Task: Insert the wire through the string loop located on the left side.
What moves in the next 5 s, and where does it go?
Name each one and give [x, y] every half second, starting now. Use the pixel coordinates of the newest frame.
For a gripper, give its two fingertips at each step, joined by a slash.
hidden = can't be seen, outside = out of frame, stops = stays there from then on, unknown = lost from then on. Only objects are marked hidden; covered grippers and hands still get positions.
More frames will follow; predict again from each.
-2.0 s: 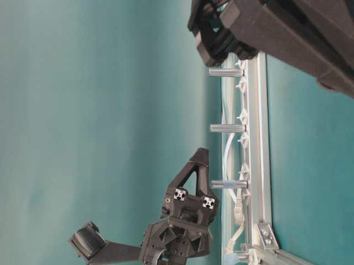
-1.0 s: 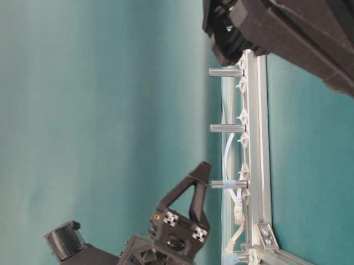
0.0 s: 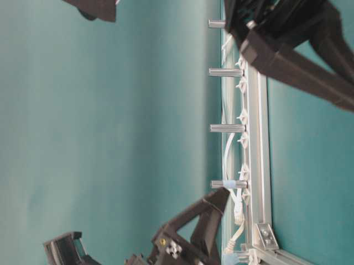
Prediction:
left gripper: [223, 188]/[228, 191] [227, 199]/[237, 204] [232, 211]/[245, 216] [235, 221]/[252, 226] [235, 221]/[252, 226] [235, 221]/[253, 226] [236, 221]/[253, 227] [237, 221]/[255, 227] [238, 221]/[256, 228] [240, 222]/[259, 230] [241, 222]/[261, 231]

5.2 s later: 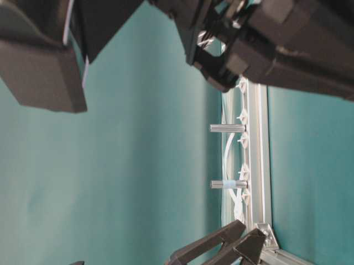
black USB cable: hidden [352, 55] [339, 110] [335, 111] [334, 112] [334, 115] [337, 131] [340, 147] [342, 164] [346, 188] [346, 190]
left gripper: [241, 222]/[262, 231] [242, 222]/[262, 231] [242, 222]/[262, 231] [242, 222]/[262, 231] [241, 223]/[261, 233] [235, 229]/[254, 240] outside outside outside outside outside
right gripper: outside outside [349, 126]/[344, 135] [346, 128]/[340, 137] [345, 130]/[339, 139] [345, 136]/[339, 144] [347, 168]/[341, 176] [349, 201]/[343, 207] [351, 227]/[345, 234] outside outside

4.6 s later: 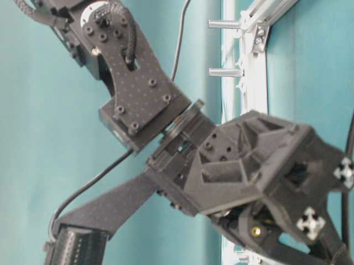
black USB cable: [346, 190] [346, 190] [346, 190] [346, 190] [346, 190] [345, 190] [344, 187] [344, 185] [342, 182] [339, 177] [330, 153]

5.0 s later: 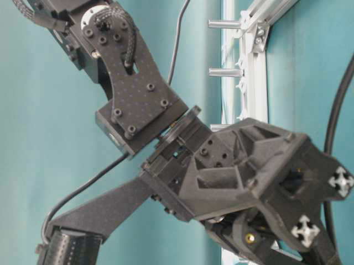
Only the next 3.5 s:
black USB cable: [329, 152] [341, 174] hidden hidden hidden hidden hidden hidden

